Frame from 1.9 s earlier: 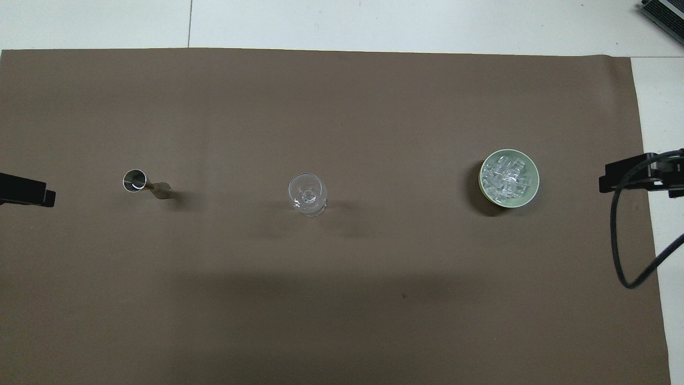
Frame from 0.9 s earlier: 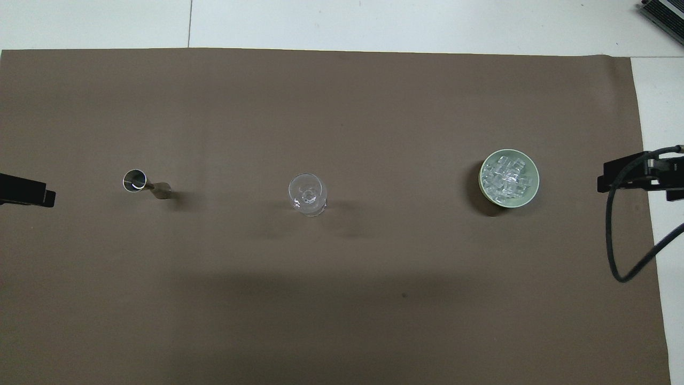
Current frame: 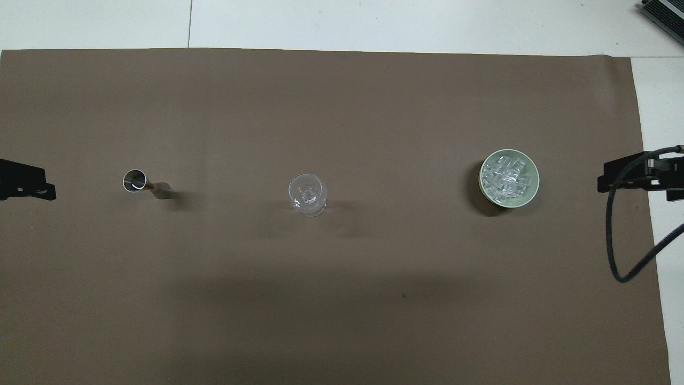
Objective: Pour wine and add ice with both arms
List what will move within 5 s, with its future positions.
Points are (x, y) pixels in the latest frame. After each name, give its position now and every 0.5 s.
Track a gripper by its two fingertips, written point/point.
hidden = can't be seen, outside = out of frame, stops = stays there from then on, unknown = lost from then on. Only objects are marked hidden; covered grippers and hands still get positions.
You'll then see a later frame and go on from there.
robot's left gripper: (48, 193)/outside (56, 187)/(9, 225) (53, 165)/(34, 214) (56, 153)/(53, 203) (52, 154)/(55, 200) (71, 150)/(77, 190) (94, 162)/(99, 202) (119, 174)/(122, 213) (143, 165)/(149, 203) stops

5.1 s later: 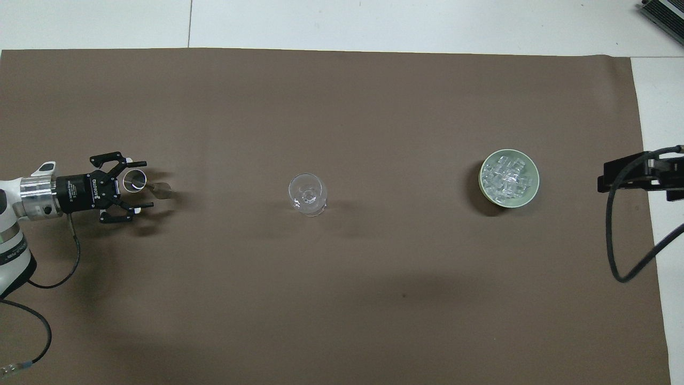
steel jigger: (146, 185) (146, 185) (146, 185) (146, 185) (146, 184) (147, 181) (148, 176) (159, 166) (186, 157) (232, 154) (260, 170)
robot's left gripper: (145, 164)/(152, 202) (144, 163)/(151, 201) (149, 165)/(155, 197) (152, 170)/(157, 192) (155, 175)/(157, 187) (155, 176)/(157, 185) (155, 173)/(157, 183) (168, 159)/(169, 169) (191, 152)/(192, 163) (243, 149)/(244, 160) (268, 166)/(269, 177)

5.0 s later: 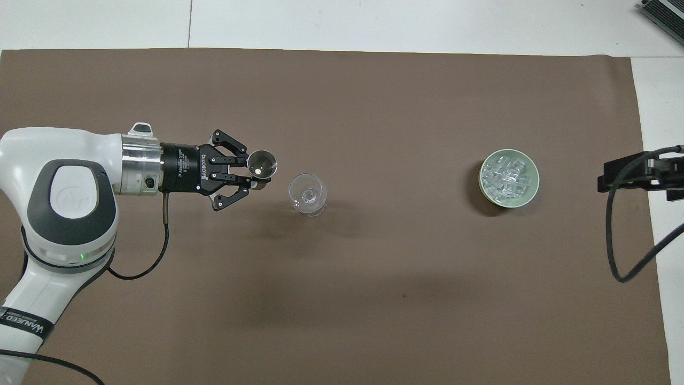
steel jigger: (260, 169) (265, 181) (267, 181) (269, 183) (269, 183) (283, 186) (284, 188) stops
robot's left gripper: (266, 165)/(267, 176) (271, 176)/(271, 188) (274, 177)/(274, 188) (271, 178)/(271, 189) (278, 178)/(278, 189) stops

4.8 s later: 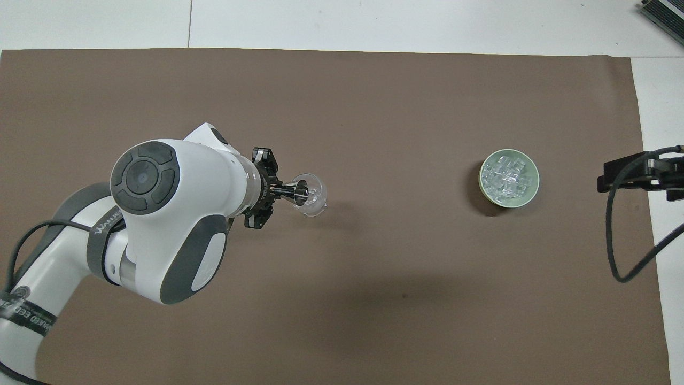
robot's left gripper: (278, 183)/(277, 194) (276, 179)/(274, 191) (277, 180)/(276, 191) (273, 179)/(272, 190) (274, 173)/(272, 184) stops

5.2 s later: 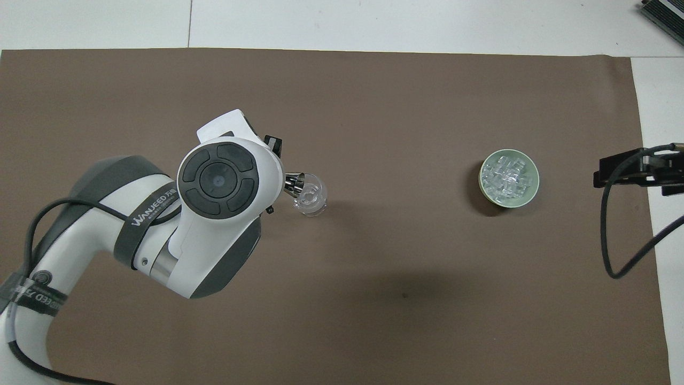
steel jigger: (287, 183) (288, 179) (268, 168) (251, 160) (191, 152) (183, 156) (155, 160) (141, 168) (148, 179) (152, 184) (155, 189)
robot's left gripper: (273, 170)/(270, 181) (276, 168)/(273, 179) (258, 158)/(255, 169) (216, 143)/(216, 155) (190, 144)/(192, 156) (182, 154)/(185, 164) (149, 157)/(152, 166) (148, 167)/(152, 175) (157, 174)/(161, 182) (161, 181)/(165, 189) (165, 184)/(169, 192)
robot's right gripper: (662, 186)/(598, 179) (660, 187)/(596, 181) (651, 181)/(589, 176) (636, 177)/(577, 172) (602, 166)/(552, 161) (563, 163)/(520, 159) (542, 165)/(503, 161) (526, 168)/(489, 165) (525, 169)/(488, 166) (527, 173)/(493, 171) (525, 176)/(494, 175)

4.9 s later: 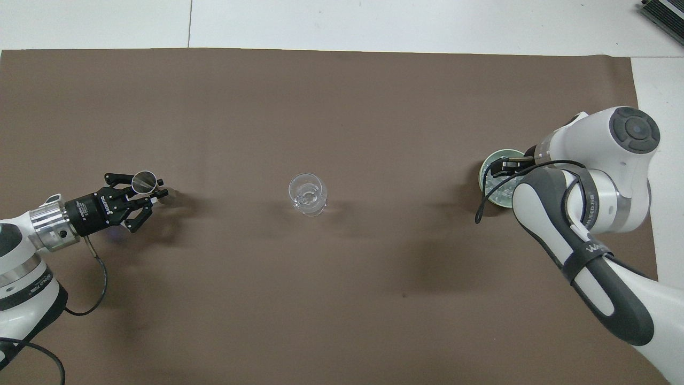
robot's left gripper: (165, 184)/(168, 192) (164, 184)/(168, 192) (165, 184)/(169, 193) (164, 183)/(171, 198) (153, 176)/(169, 208) (139, 186)/(153, 221) (107, 186)/(117, 225) (72, 184)/(72, 228) (46, 194)/(29, 233) (59, 196)/(26, 225) (102, 193)/(60, 213)
robot's right gripper: (525, 175)/(494, 174) (514, 177)/(502, 177) (518, 172)/(507, 172) (537, 173)/(525, 173) (566, 173)/(552, 172) (549, 167)/(535, 165) (454, 182)/(440, 179) (372, 186)/(358, 183) (336, 193)/(321, 191) (311, 197)/(296, 195) (309, 188)/(296, 186)

